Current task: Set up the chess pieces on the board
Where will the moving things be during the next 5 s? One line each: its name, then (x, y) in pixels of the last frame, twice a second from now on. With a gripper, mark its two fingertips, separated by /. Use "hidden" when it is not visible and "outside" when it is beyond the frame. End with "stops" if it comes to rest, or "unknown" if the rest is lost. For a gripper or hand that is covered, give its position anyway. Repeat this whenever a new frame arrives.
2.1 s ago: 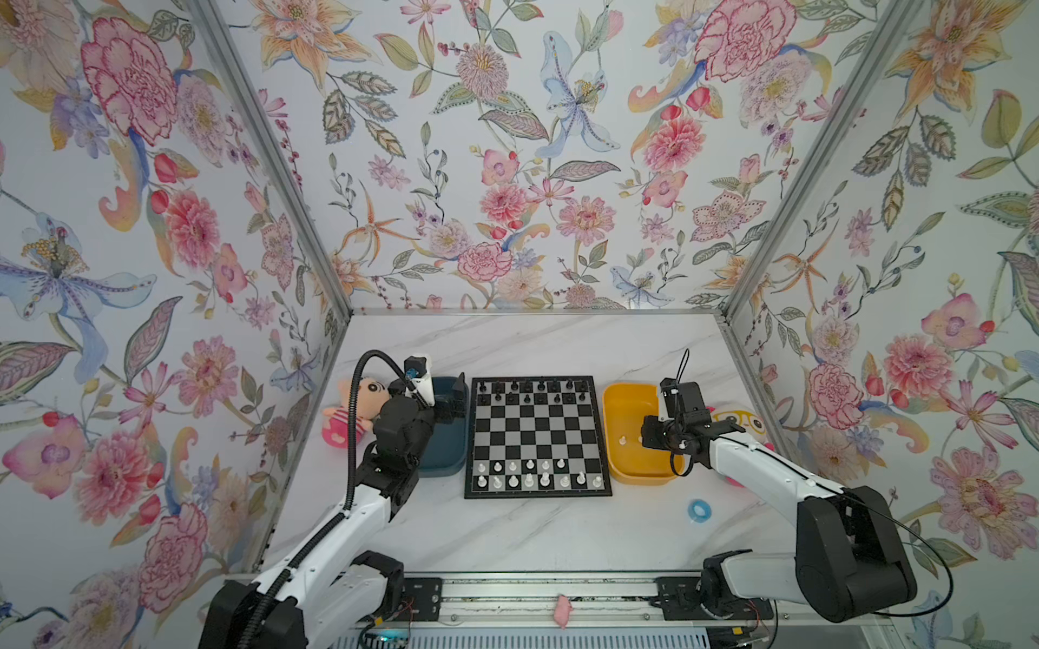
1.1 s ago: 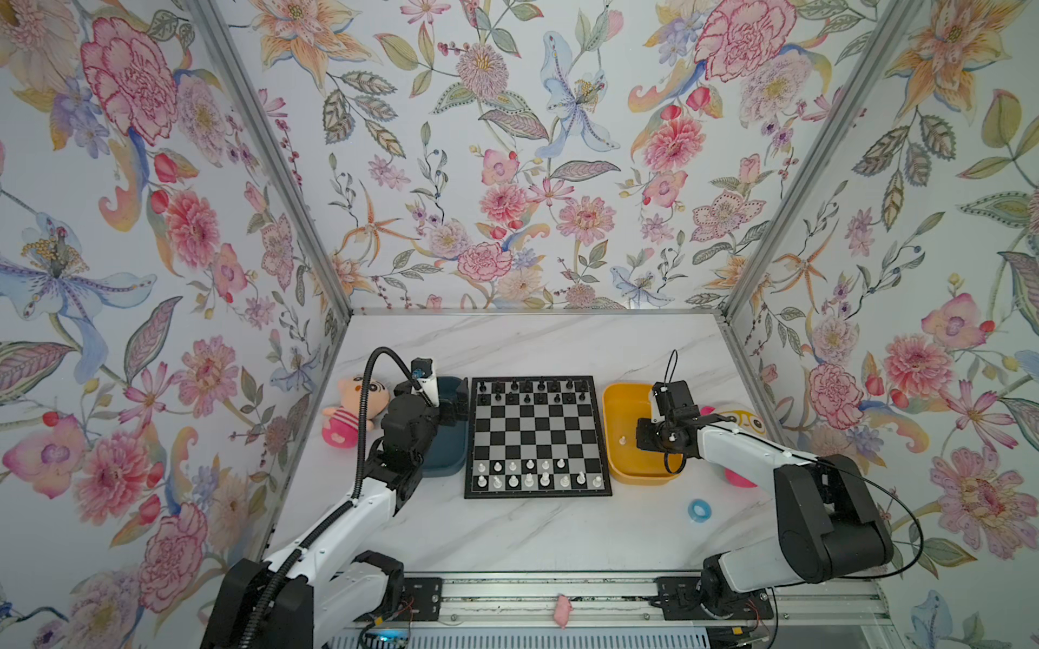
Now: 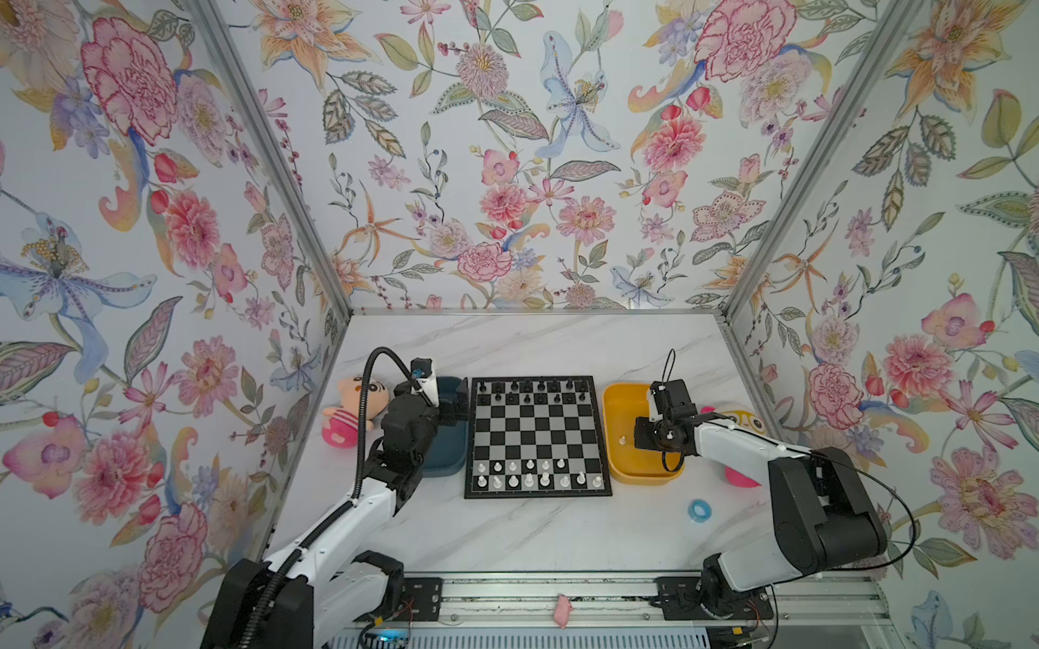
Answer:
robot's right gripper: (640, 436)/(643, 437) (643, 429)/(645, 429) (610, 435)/(612, 435) (576, 460)/(578, 459) (574, 463)/(576, 462) (575, 462)/(577, 461) (573, 463)/(578, 460) (571, 460)/(581, 456) (605, 421)/(618, 418) (629, 432)/(642, 431) (622, 436)/(632, 435)

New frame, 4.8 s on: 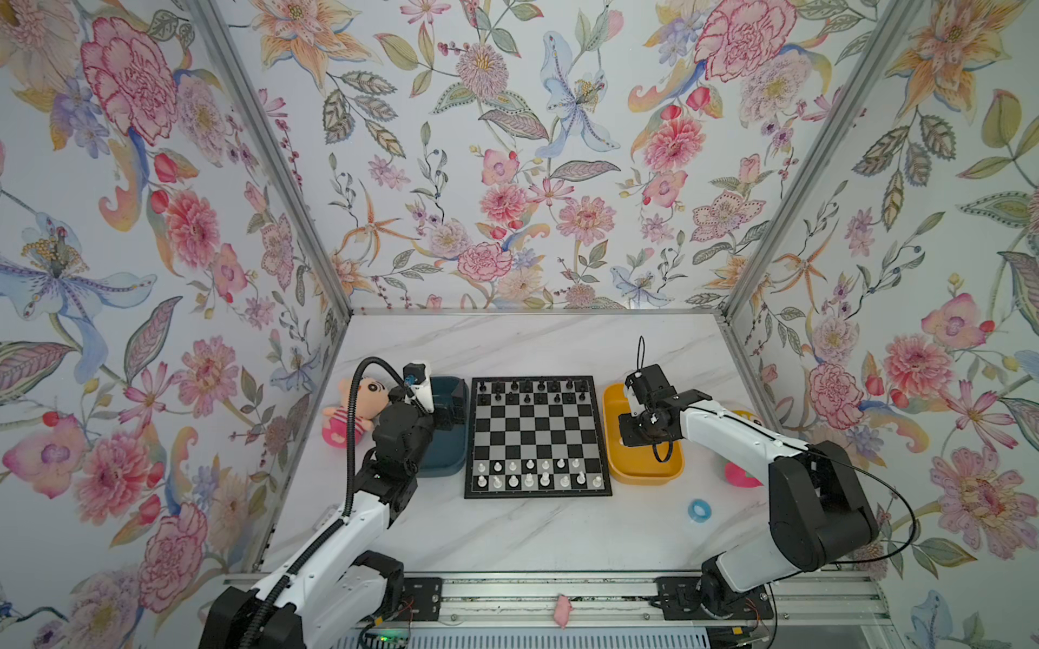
robot's right gripper: (624, 436)/(635, 435) (620, 439)/(630, 438) (620, 441)/(627, 440) (621, 439)/(625, 439) (622, 439)/(624, 439) (626, 434)/(628, 434) (614, 443)/(617, 442) (596, 460)/(598, 459) stops

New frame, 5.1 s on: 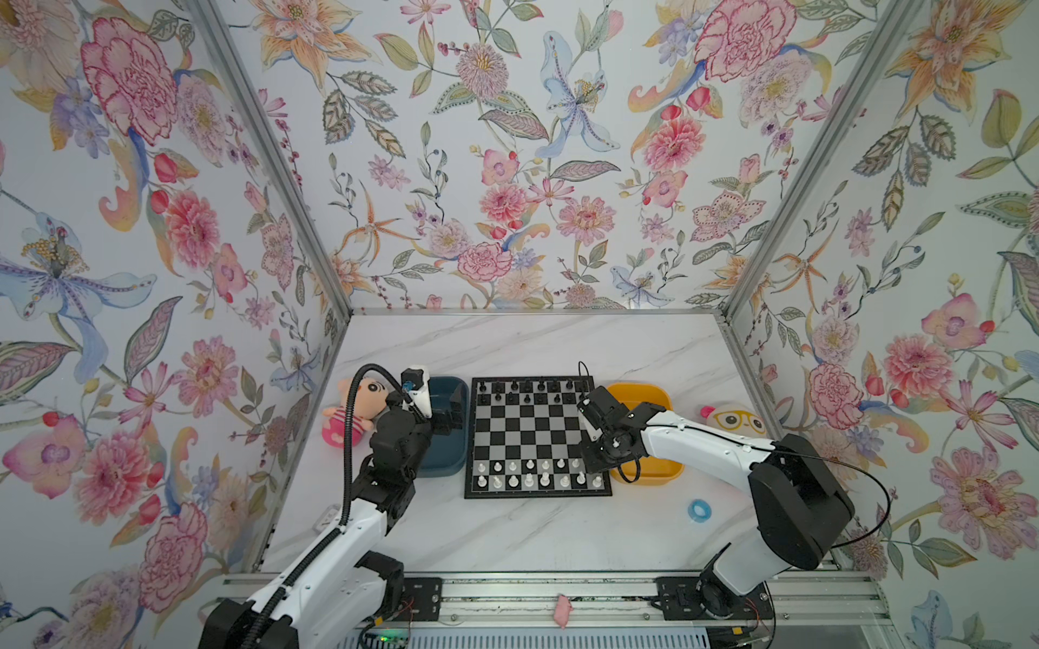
robot's left gripper: (416, 382)/(460, 386) (416, 382)/(460, 386) (416, 382)/(460, 386) (416, 382)/(460, 386) (416, 383)/(460, 386) (413, 381)/(457, 384) (396, 383)/(443, 382) (377, 405)/(423, 400) (373, 413)/(417, 409) (361, 414)/(406, 407) (364, 400)/(408, 394)
robot's right gripper: (592, 462)/(594, 461) (592, 462)/(594, 461) (590, 462)/(594, 461) (589, 463)/(595, 461) (590, 453)/(598, 451) (607, 415)/(624, 412) (640, 398)/(686, 395) (662, 411)/(706, 410) (658, 401)/(701, 399) stops

